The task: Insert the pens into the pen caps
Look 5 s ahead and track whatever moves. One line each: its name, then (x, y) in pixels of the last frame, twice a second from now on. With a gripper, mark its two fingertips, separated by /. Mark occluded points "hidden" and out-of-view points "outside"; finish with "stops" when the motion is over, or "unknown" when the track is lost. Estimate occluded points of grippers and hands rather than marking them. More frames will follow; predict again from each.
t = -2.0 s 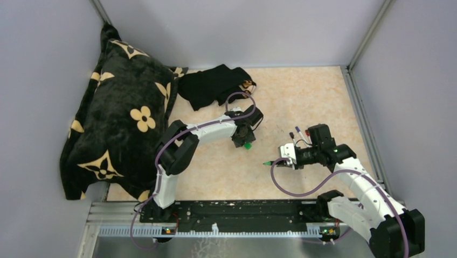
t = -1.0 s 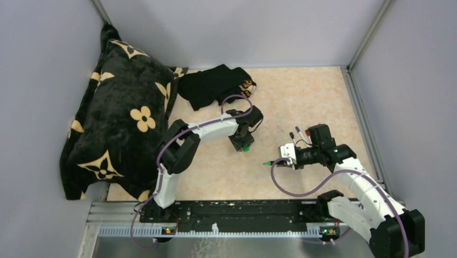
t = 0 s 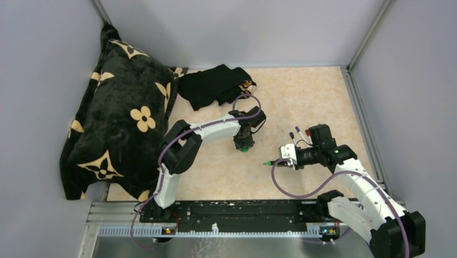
green pen cap: (244, 148) (243, 146) (241, 145) (241, 143) hidden (247, 125) (255, 127) (258, 127) (259, 126) (261, 126) (263, 126)
black highlighter with green tip: (275, 162) (274, 162) (274, 162) (274, 162) (273, 158) (270, 147) (268, 140) (267, 136) stops
robot's left gripper: (240, 150)/(245, 150) (238, 147)/(244, 147) (237, 145)/(243, 146) (237, 143)/(242, 144) (239, 138)/(244, 138) (245, 124)/(248, 123) (256, 123)/(259, 121) (255, 124)/(259, 122) (256, 124)/(259, 121) (257, 125)/(260, 122) (260, 124)/(264, 122)
robot's right gripper: (276, 163)/(276, 162) (276, 164)/(276, 163) (276, 164)/(276, 163) (276, 164)/(276, 163) (273, 161)/(273, 160) (271, 151)/(271, 150) (267, 145)/(268, 145) (268, 141)/(268, 140) stops

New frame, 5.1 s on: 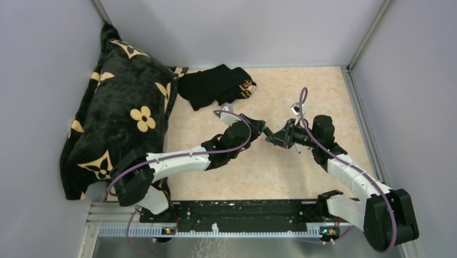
green pen cap: (264, 126) (263, 125) (263, 124) (264, 131) (264, 141) (264, 145) stops
black highlighter with green tip: (269, 134) (269, 133) (270, 132) (272, 138) (273, 147) (274, 150) stops
robot's left gripper: (261, 125)/(264, 122) (262, 126)/(266, 123) (263, 134)/(273, 130) (250, 135)/(266, 143) (252, 128)/(259, 142) (260, 139)/(263, 147) (264, 143)/(265, 148) (265, 146)/(265, 148) (265, 144)/(266, 149) (266, 143)/(267, 148) (268, 144)/(268, 145)
robot's right gripper: (267, 138)/(267, 138) (267, 139)/(268, 139) (268, 136)/(268, 136) (271, 142)/(271, 141) (272, 153)/(272, 152) stops

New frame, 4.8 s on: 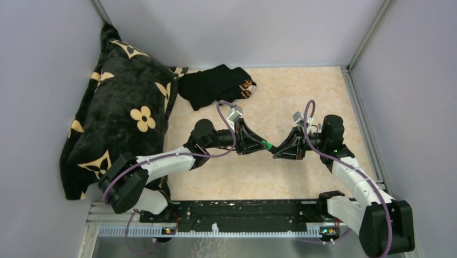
green pen cap: (266, 145) (270, 143) (273, 138) (273, 136) (272, 133) (273, 133) (277, 137) (280, 140) stops
black highlighter with green tip: (275, 150) (277, 150) (280, 145) (280, 143) (279, 141) (280, 140) (284, 143) (288, 145) (288, 149) stops
robot's left gripper: (267, 143)/(268, 147) (272, 143)/(272, 144) (275, 138)/(276, 139) (278, 126)/(278, 127) (279, 127)/(280, 128) (270, 147)/(276, 156) (246, 142)/(258, 154) (240, 151)/(251, 162) (235, 133)/(246, 144) (219, 95)/(234, 110) (203, 92)/(220, 110)
robot's right gripper: (273, 155)/(273, 154) (274, 154)/(274, 153) (276, 149)/(276, 149) (277, 138)/(277, 138) (278, 139)/(278, 138) (276, 143)/(276, 142) (289, 150)/(290, 149) (288, 149)/(290, 147) (289, 138)/(304, 127) (323, 76)/(352, 66) (319, 72)/(347, 60)

